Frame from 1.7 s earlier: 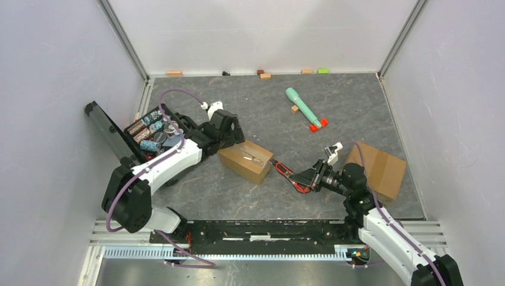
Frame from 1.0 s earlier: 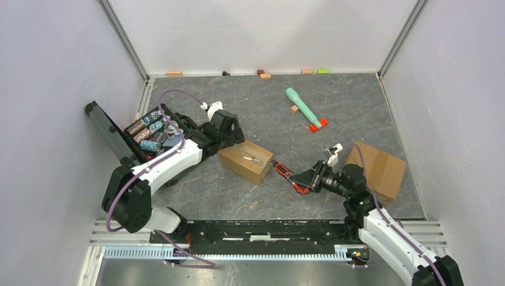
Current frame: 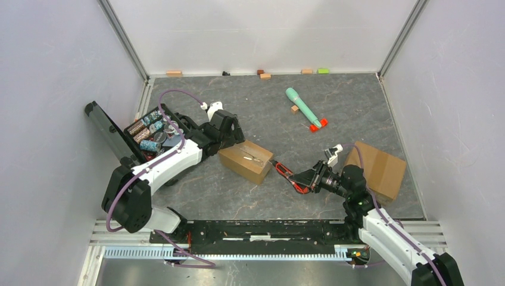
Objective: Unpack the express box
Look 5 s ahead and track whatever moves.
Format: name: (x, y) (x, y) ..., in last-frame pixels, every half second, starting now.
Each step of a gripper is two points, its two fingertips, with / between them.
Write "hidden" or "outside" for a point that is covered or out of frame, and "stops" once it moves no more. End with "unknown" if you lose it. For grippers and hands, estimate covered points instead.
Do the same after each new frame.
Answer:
robot's left gripper: (223, 141)/(241, 135) (224, 141)/(241, 135) (224, 141)/(242, 135) (224, 141)/(242, 135) (225, 141)/(242, 135) (225, 141)/(242, 135) (226, 141)/(243, 135) (227, 139)/(245, 134) (226, 133)/(246, 133) (231, 165)/(251, 164) (234, 159)/(250, 150)
robot's right gripper: (289, 178)/(290, 179) (289, 177)/(290, 179) (288, 178)/(289, 179) (289, 178)/(289, 180) (288, 178)/(289, 179) (286, 179)/(287, 180) (284, 179)/(284, 180) stops

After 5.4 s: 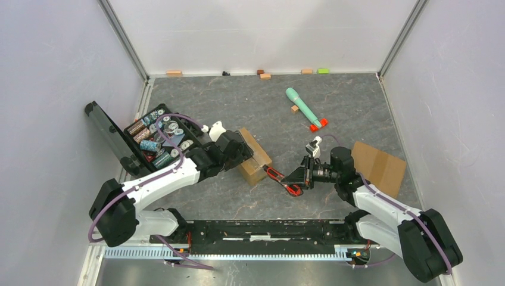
small taped cardboard box: (250, 157) (250, 154) (252, 152) (247, 152) (245, 150) (244, 148) (243, 146) (243, 144) (243, 146) (243, 151) (244, 156)
red and black utility knife: (282, 180) (279, 181) (279, 181) (276, 175) (276, 172) (275, 170) (275, 174) (275, 177) (275, 177) (277, 179) (279, 181)
robot's left gripper: (237, 159)/(252, 151) (240, 159)/(250, 151) (241, 159)/(254, 149) (232, 125)/(256, 127) (239, 128)/(259, 136) (228, 128)/(245, 132) (227, 129)/(244, 127) (221, 129)/(242, 126) (224, 117)/(243, 118) (226, 134)/(244, 129) (224, 136)/(242, 130)
robot's right gripper: (281, 182)/(282, 183) (277, 183)/(278, 184) (277, 183)/(278, 184) (276, 176)/(277, 177) (273, 170)/(274, 170) (273, 168)/(274, 168) (272, 178)/(273, 179) (273, 178)/(274, 179) (274, 177)/(275, 178) (277, 182)/(278, 183) (278, 183)/(279, 184)

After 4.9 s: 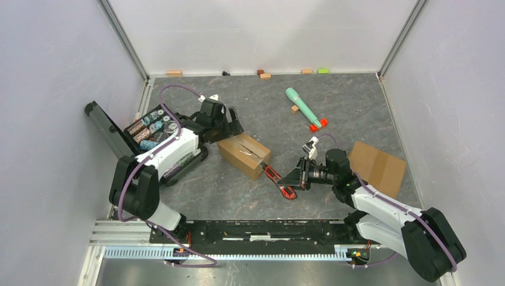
small taped cardboard box: (244, 156) (244, 156) (244, 156) (247, 156) (248, 155) (249, 153) (251, 152) (253, 151) (255, 150) (257, 144) (258, 140)
red and black utility knife: (279, 181) (279, 181) (279, 180) (279, 180) (281, 177) (283, 174) (286, 170) (293, 163) (296, 156) (290, 163) (301, 152)
robot's left gripper: (224, 136)/(242, 130) (224, 136)/(242, 130) (224, 138)/(242, 131) (228, 140)/(246, 133) (227, 139)/(246, 135) (229, 136)/(249, 133) (219, 133)/(239, 129) (223, 163)/(242, 158) (220, 165)/(234, 158) (225, 137)/(239, 130) (233, 122)/(252, 118)
robot's right gripper: (278, 183)/(279, 184) (278, 182)/(279, 183) (277, 182)/(278, 183) (276, 180)/(277, 182) (276, 175)/(277, 176) (279, 174)/(280, 174) (282, 172)/(284, 173) (289, 169)/(291, 169) (295, 155)/(298, 154) (278, 172)/(281, 170) (302, 152)/(305, 151)

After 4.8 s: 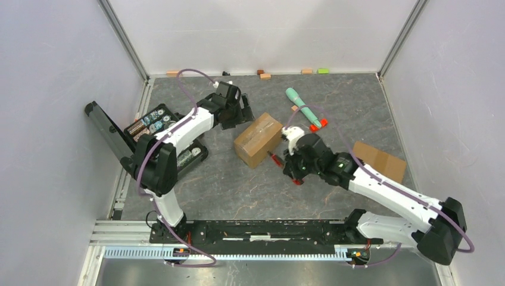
small taped cardboard box: (258, 140) (258, 140) (258, 140) (258, 140) (257, 140) (266, 152) (259, 159) (250, 164) stops
red and black utility knife: (286, 168) (295, 153) (285, 153) (295, 147) (307, 139) (310, 147) (300, 170) (290, 181) (293, 191) (292, 194) (289, 194)
robot's left gripper: (236, 125)/(253, 119) (239, 149)/(259, 151) (219, 160)/(240, 158) (206, 148)/(226, 142) (234, 112)/(252, 109) (267, 130)/(283, 135) (251, 118)/(270, 125) (227, 145)/(247, 150) (224, 133)/(245, 140) (224, 129)/(245, 136) (220, 132)/(241, 139)
robot's right gripper: (286, 170)/(288, 168) (299, 139)/(302, 138) (286, 147)/(289, 146) (301, 151)/(304, 150) (307, 138)/(310, 137) (312, 148)/(315, 146) (305, 177)/(308, 176) (289, 180)/(292, 180) (292, 187)/(295, 186) (291, 197)/(293, 197) (287, 196)/(288, 197)

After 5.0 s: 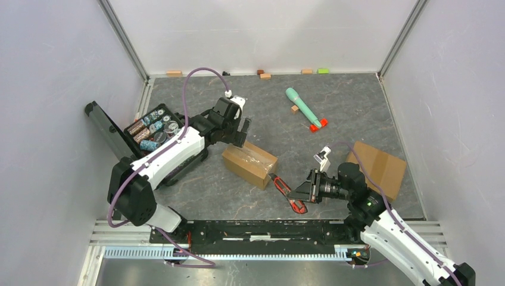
robot's left gripper: (220, 132)/(241, 139) (220, 132)/(240, 139) (220, 133)/(240, 139) (219, 132)/(239, 139) (210, 130)/(231, 135) (203, 134)/(224, 134) (210, 142)/(230, 140) (215, 145)/(233, 141) (214, 150)/(232, 143) (212, 151)/(233, 151) (236, 182)/(255, 181)

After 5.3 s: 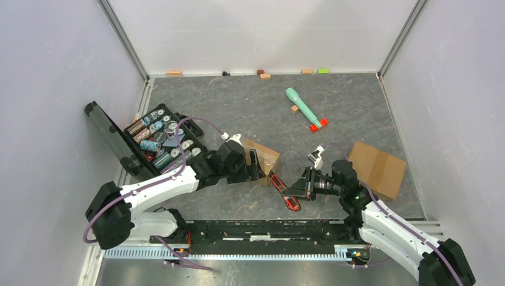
small taped cardboard box: (254, 162) (253, 162) (253, 161) (252, 158) (252, 158) (252, 158) (256, 157) (254, 155) (251, 156) (250, 155) (247, 153)
red and black utility knife: (285, 192) (284, 191) (285, 187) (285, 186) (284, 189) (282, 191) (282, 192) (276, 188) stops
robot's left gripper: (245, 177)/(264, 174) (245, 166)/(264, 163) (239, 161)/(260, 162) (239, 179)/(260, 183) (241, 178)/(262, 176) (227, 175)/(247, 169) (220, 165)/(239, 159) (228, 149)/(249, 144) (225, 151)/(246, 145) (226, 149)/(244, 140) (224, 143)/(236, 136)
robot's right gripper: (282, 194)/(283, 195) (282, 193)/(282, 194) (283, 189)/(284, 190) (282, 187)/(283, 188) (276, 188)/(277, 189) (279, 193)/(280, 194) (281, 194)/(282, 195) (274, 190)/(275, 191) stops

